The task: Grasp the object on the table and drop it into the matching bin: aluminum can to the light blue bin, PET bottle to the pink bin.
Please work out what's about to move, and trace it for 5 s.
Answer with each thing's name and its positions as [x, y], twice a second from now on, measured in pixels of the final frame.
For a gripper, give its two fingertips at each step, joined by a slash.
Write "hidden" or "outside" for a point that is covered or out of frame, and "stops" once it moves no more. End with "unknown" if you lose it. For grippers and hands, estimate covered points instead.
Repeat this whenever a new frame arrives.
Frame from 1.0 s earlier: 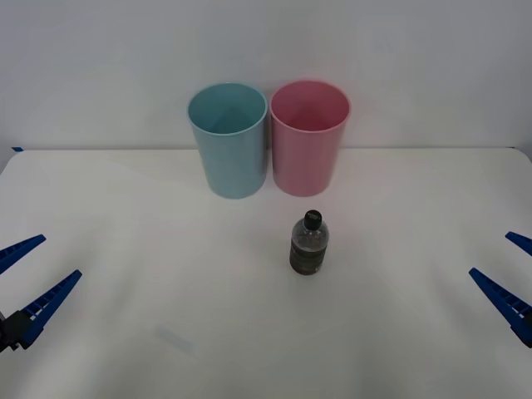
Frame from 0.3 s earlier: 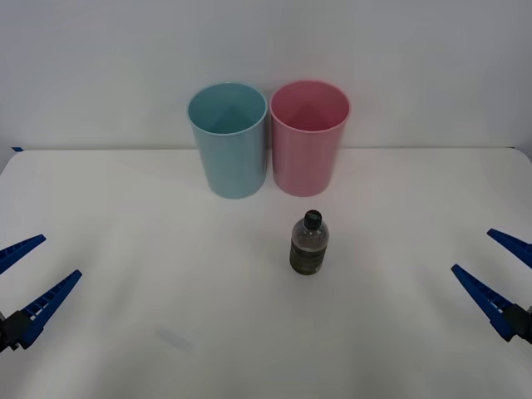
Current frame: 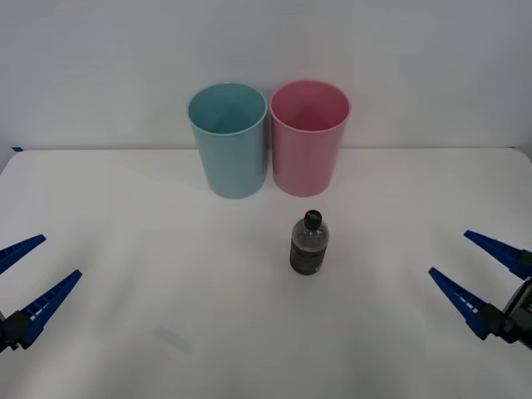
PET bottle with black cap: [309, 244] [309, 244] [309, 244] [309, 244] [309, 244] [309, 244] [309, 244] [310, 243] [311, 235] [317, 206] [322, 176]
robot's right gripper: [437, 271]/[468, 237] [397, 275]/[430, 238] [360, 274]/[393, 238] [340, 275]/[371, 240] [313, 268]/[343, 233] [294, 266]/[324, 231] [285, 263]/[316, 229] [298, 249]/[306, 240] [302, 241]/[307, 235] [300, 221]/[306, 215] [308, 179]/[315, 173]

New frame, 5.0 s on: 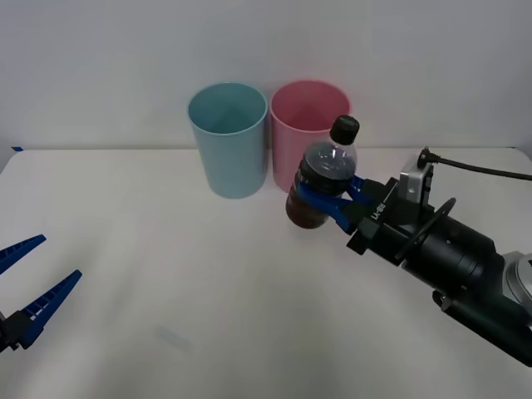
PET bottle with black cap: [322, 176] [345, 113] [341, 67] [329, 53] [322, 51] [313, 120] [308, 143] stops
robot's right gripper: [308, 179]/[315, 173] [330, 116]/[338, 111] [326, 70]/[334, 65] [315, 55]/[322, 51] [311, 56]/[318, 53] [296, 63]/[332, 44] [307, 87]/[349, 62] [335, 142]/[374, 110] [371, 196]/[409, 158] [412, 237]/[450, 198] [439, 269]/[478, 232]

